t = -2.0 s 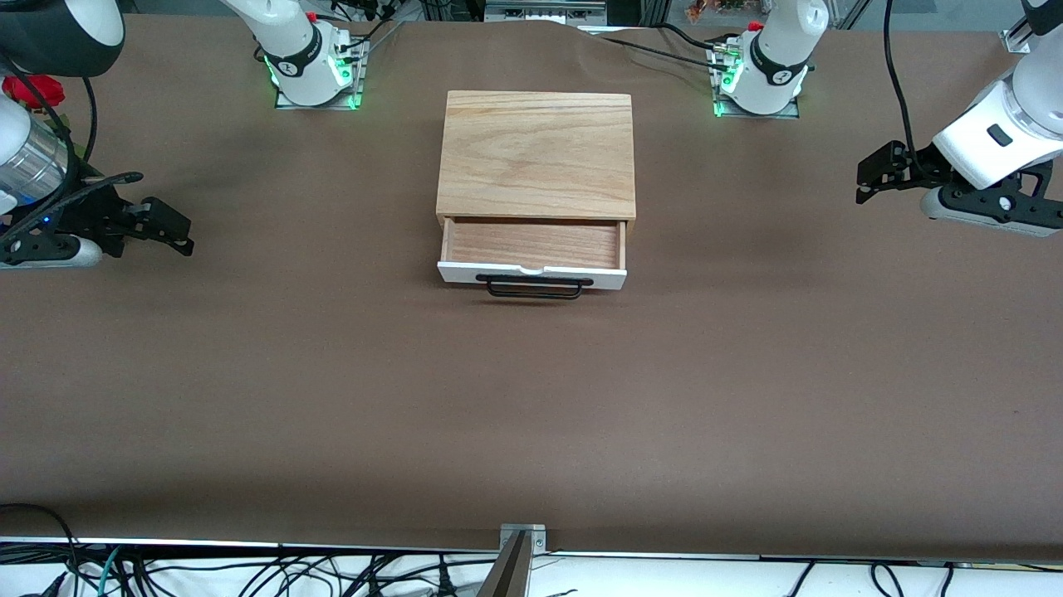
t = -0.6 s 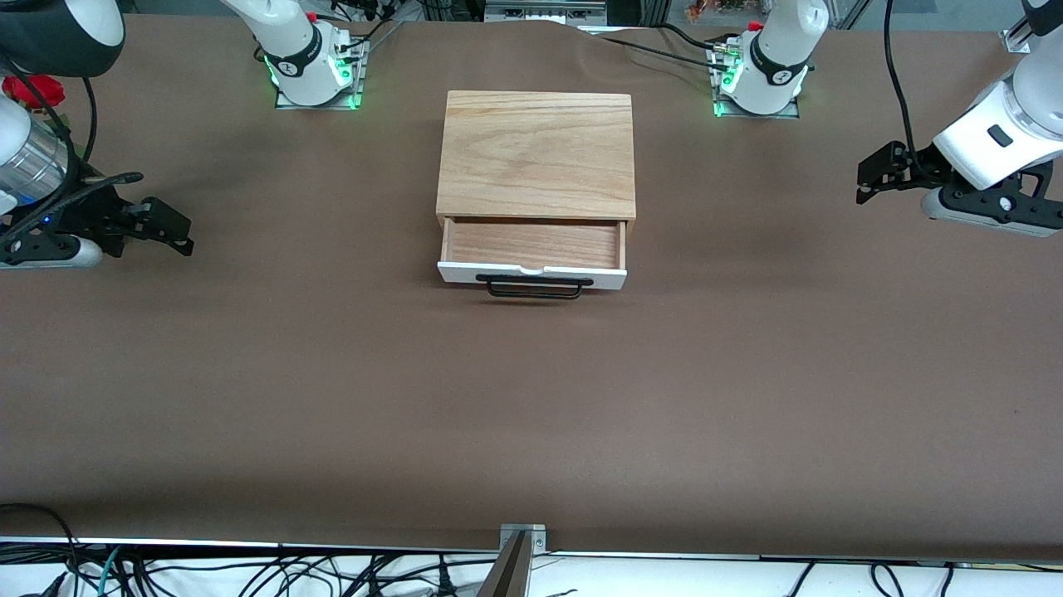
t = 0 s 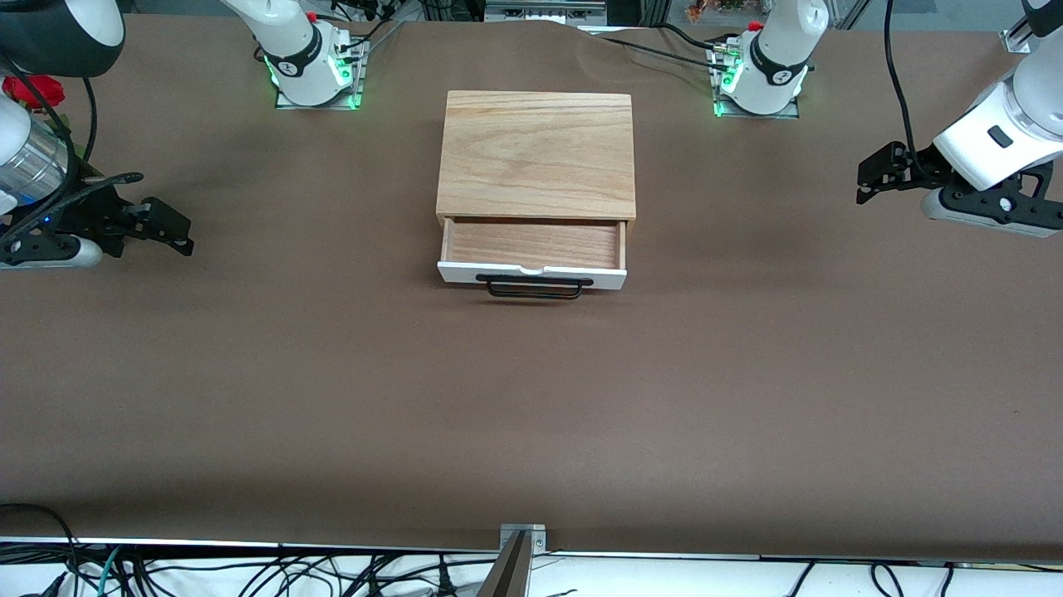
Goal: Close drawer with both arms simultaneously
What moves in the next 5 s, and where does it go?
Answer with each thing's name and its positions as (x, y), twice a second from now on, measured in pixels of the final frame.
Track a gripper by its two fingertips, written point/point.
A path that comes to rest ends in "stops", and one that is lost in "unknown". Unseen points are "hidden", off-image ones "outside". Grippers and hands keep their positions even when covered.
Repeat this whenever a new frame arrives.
robot's left gripper: (859, 199)/(926, 212) (856, 198)/(923, 211) (842, 202)/(907, 216) (764, 222)/(821, 242) (693, 271)/(744, 295) (633, 292)/(678, 314) (599, 300)/(642, 316) (592, 289)/(635, 300) (585, 285)/(628, 293) stops
robot's right gripper: (124, 252)/(187, 251) (124, 252)/(187, 251) (138, 258)/(200, 256) (213, 281)/(270, 275) (328, 298)/(372, 291) (404, 296)/(444, 289) (429, 296)/(466, 285) (454, 286)/(491, 274) stops

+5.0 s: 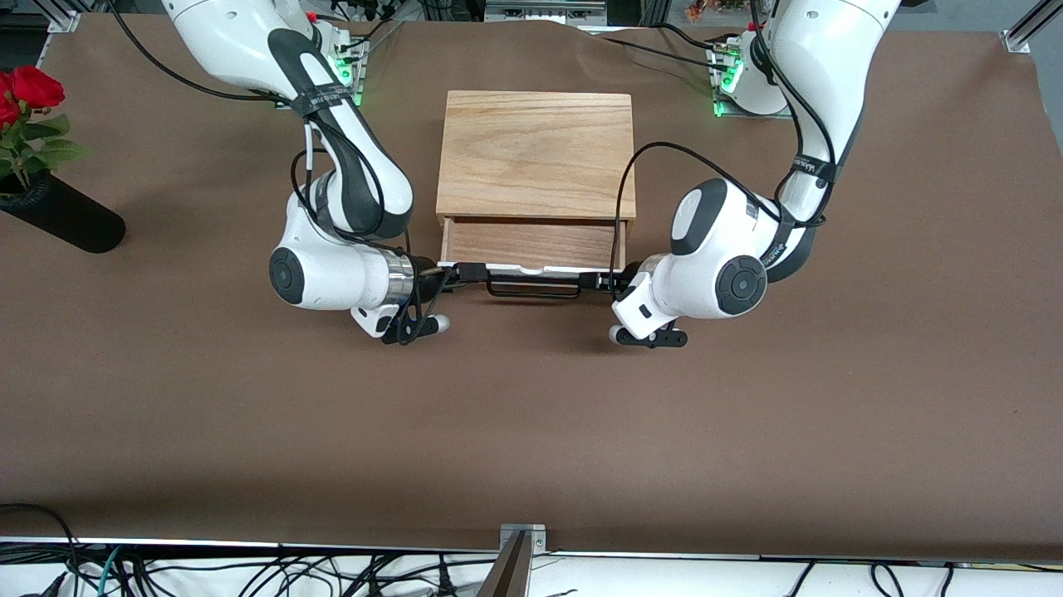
white-fronted wooden drawer: (533, 219) (533, 217) (534, 198) (536, 177) stops
robot's left gripper: (583, 281)/(626, 285) (583, 280)/(626, 284) (584, 271)/(627, 275) (582, 252)/(625, 257) (579, 238)/(622, 243) (579, 235)/(621, 240) (609, 260)/(652, 264) (680, 261)/(734, 269) (808, 246)/(876, 255) (867, 210)/(937, 213) (863, 211)/(933, 214)
robot's right gripper: (452, 287)/(488, 277) (453, 287)/(489, 277) (457, 278)/(494, 269) (468, 241)/(505, 232) (468, 234)/(505, 226) (468, 234)/(505, 225) (458, 249)/(496, 240) (405, 299)/(445, 293) (318, 336)/(363, 334) (138, 335)/(196, 339) (86, 274)/(148, 279)

